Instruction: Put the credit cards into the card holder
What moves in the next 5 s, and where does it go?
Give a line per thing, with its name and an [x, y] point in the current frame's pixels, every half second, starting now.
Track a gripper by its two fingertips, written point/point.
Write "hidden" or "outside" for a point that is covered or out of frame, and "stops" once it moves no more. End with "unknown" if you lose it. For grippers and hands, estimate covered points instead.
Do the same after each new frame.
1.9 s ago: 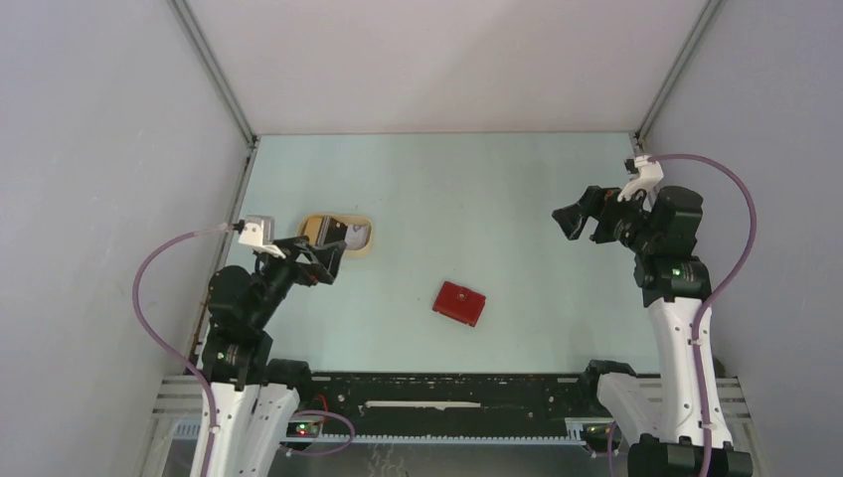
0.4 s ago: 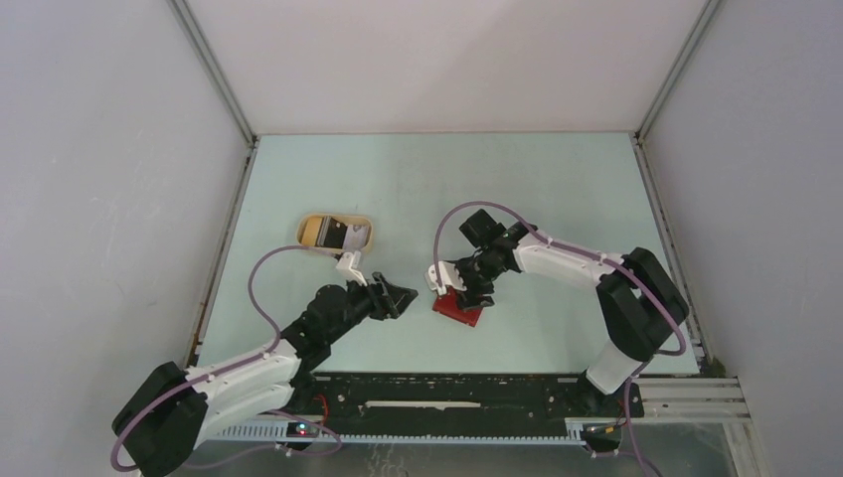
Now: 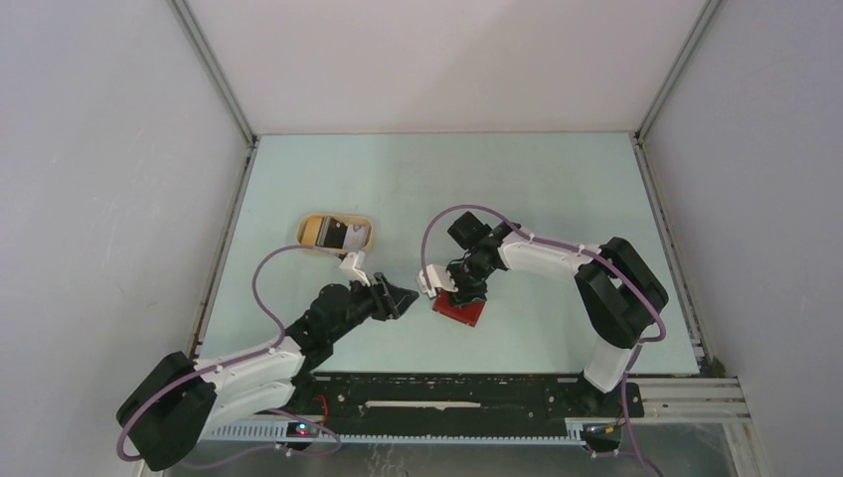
red card holder: [460, 303] [460, 303] [460, 304] [461, 306] [460, 312] [460, 312] [462, 303] [464, 294] [468, 286] stops
robot's left gripper: [403, 291]/[416, 293] [407, 294]/[419, 295] [408, 299]/[420, 300] [411, 301]/[423, 302] [413, 303]/[426, 304] [418, 308]/[430, 309] [421, 301]/[433, 303] [421, 297]/[434, 299] stops
robot's right gripper: [461, 307]/[453, 292] [463, 305]/[457, 293] [459, 298]/[458, 296] [458, 299]/[458, 299] [458, 304]/[458, 304] [460, 301]/[460, 301] [462, 278]/[462, 278] [460, 271]/[460, 271] [485, 251]/[485, 251] [504, 257]/[508, 252] [499, 247]/[505, 235]

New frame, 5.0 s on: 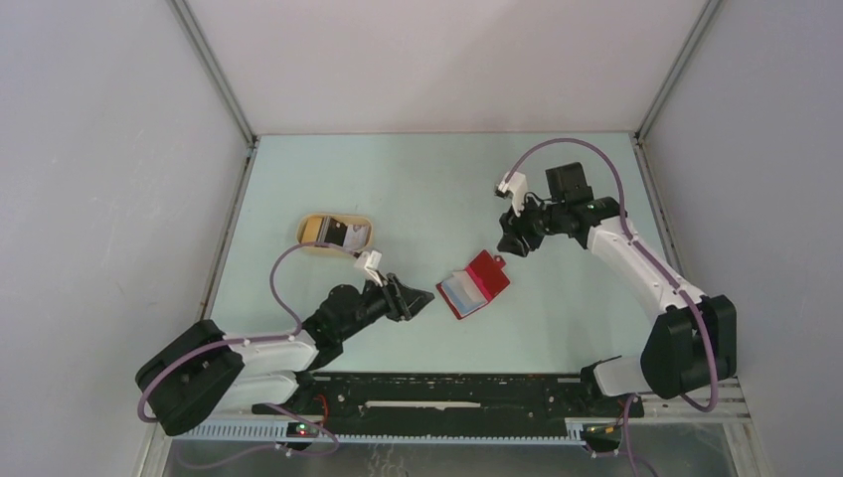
robot's left gripper: [422, 292]/[432, 294] [428, 305]/[438, 308] [430, 309]/[439, 311] [408, 295]/[418, 297] [383, 284]/[401, 287] [386, 288]/[405, 291] [387, 287]/[406, 290] [393, 290]/[410, 293] [412, 303]/[420, 304] [442, 294]/[446, 294] [448, 291]/[457, 290]
robot's right gripper: [498, 248]/[504, 237] [478, 290]/[478, 276] [479, 314]/[477, 293] [478, 325]/[471, 296] [474, 327]/[467, 297] [467, 320]/[463, 287] [465, 297]/[465, 276] [482, 281]/[485, 268] [485, 284]/[485, 283] [478, 293]/[478, 293] [479, 296]/[479, 296]

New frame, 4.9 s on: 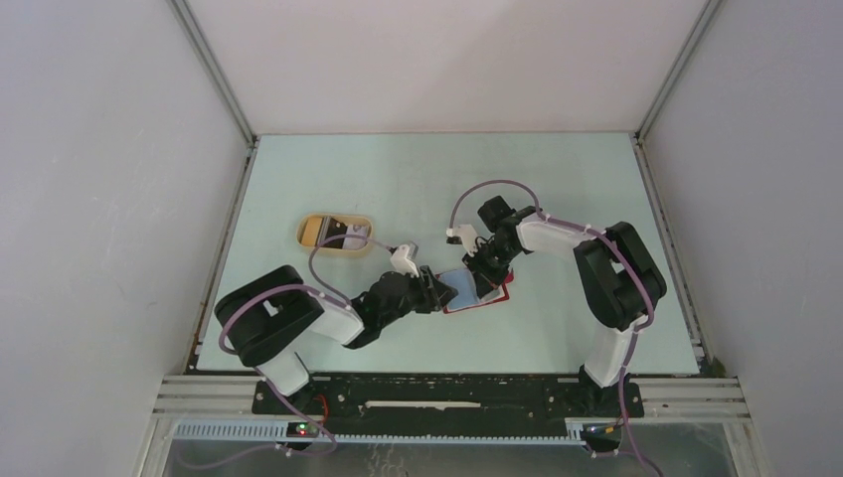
robot's left gripper: [447, 291]/[456, 291] [448, 290]/[459, 290] [445, 293]/[456, 293] [455, 293]/[463, 293] [467, 287]/[473, 288] [468, 291]/[474, 291] [471, 289]/[476, 289] [477, 286]/[481, 286] [483, 284]/[484, 284] stops
robot's right gripper: [479, 295]/[479, 295] [479, 296]/[479, 296] [479, 296]/[479, 296] [480, 300]/[480, 300] [479, 297]/[480, 297] [481, 291]/[485, 287] [483, 287]/[487, 284] [481, 285]/[488, 281] [485, 279]/[493, 277] stops

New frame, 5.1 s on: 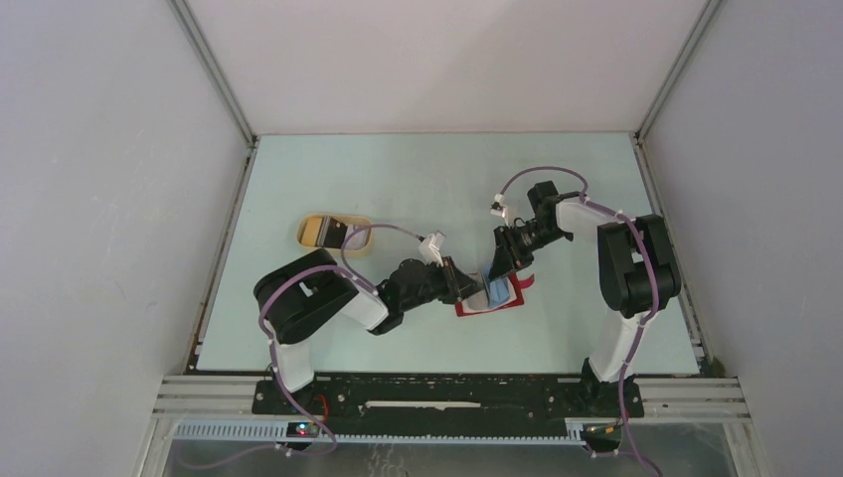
robot's left gripper: [482, 285]/[483, 285] [471, 290]/[473, 290] [462, 289]/[465, 289] [481, 284]/[483, 284] [484, 287]/[487, 287] [468, 288]/[471, 288] [434, 279]/[441, 281] [394, 266]/[418, 273] [406, 276]/[428, 284] stops
robot's right gripper: [489, 278]/[493, 278] [491, 279]/[496, 278] [492, 279]/[497, 277] [493, 277]/[500, 275] [501, 260]/[504, 257] [496, 284]/[497, 283] [495, 272]/[497, 268] [495, 260]/[499, 248] [480, 290]/[484, 286] [471, 300]/[476, 297] [462, 305]/[465, 301]

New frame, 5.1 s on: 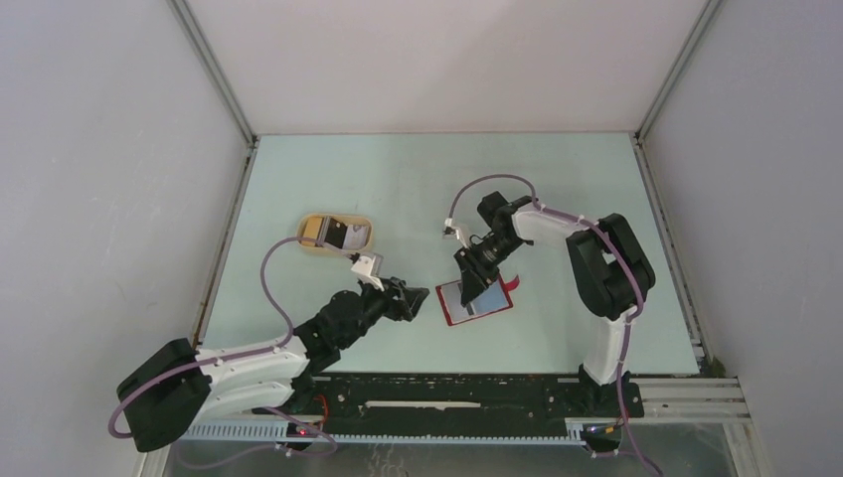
robot's left gripper: [406, 282]/[427, 289] [409, 288]/[428, 294] [361, 246]/[384, 246] [328, 242]/[360, 240] [301, 230]/[339, 228] [292, 237]/[328, 236] [293, 235]/[327, 237] [307, 227]/[334, 231] [313, 233]/[334, 237] stops
robot's right gripper: [463, 303]/[466, 300] [481, 270]/[484, 263] [495, 250]/[505, 220] [488, 269]/[493, 243] stops

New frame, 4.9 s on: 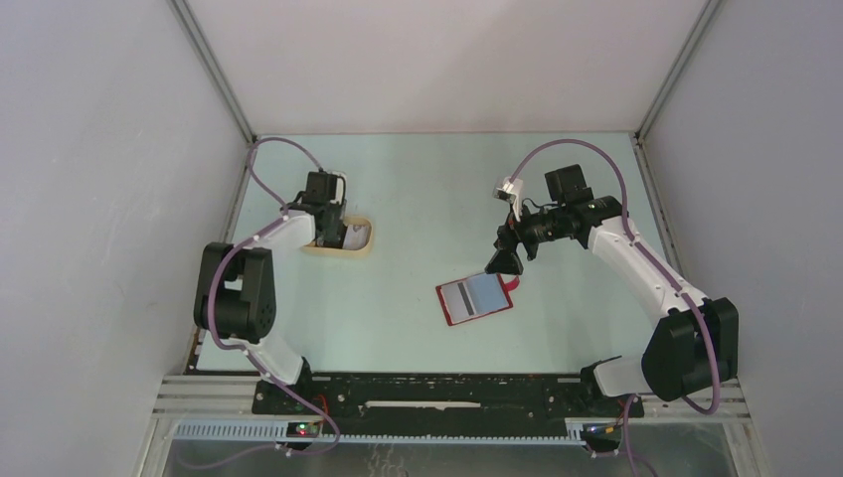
black credit card: [335, 233] [334, 234] [333, 235] [332, 235] [332, 235] [332, 234] [331, 232] [330, 229] [333, 222] [355, 217] [391, 224]
robot's left gripper: [314, 231]/[329, 234] [313, 231]/[333, 235] [319, 233]/[332, 235] [314, 228]/[327, 230] [322, 228]/[326, 229] [326, 228]/[326, 228] [329, 224]/[329, 224] [329, 225]/[329, 225] [330, 220]/[330, 220] [349, 215]/[349, 215] [384, 222]/[384, 222]
robot's right gripper: [486, 270]/[494, 247] [485, 270]/[493, 247] [486, 270]/[493, 247] [485, 270]/[493, 247] [486, 270]/[493, 247] [486, 270]/[493, 247] [486, 270]/[493, 247] [486, 270]/[493, 247] [481, 274]/[487, 253] [474, 274]/[479, 259] [473, 271]/[478, 257]

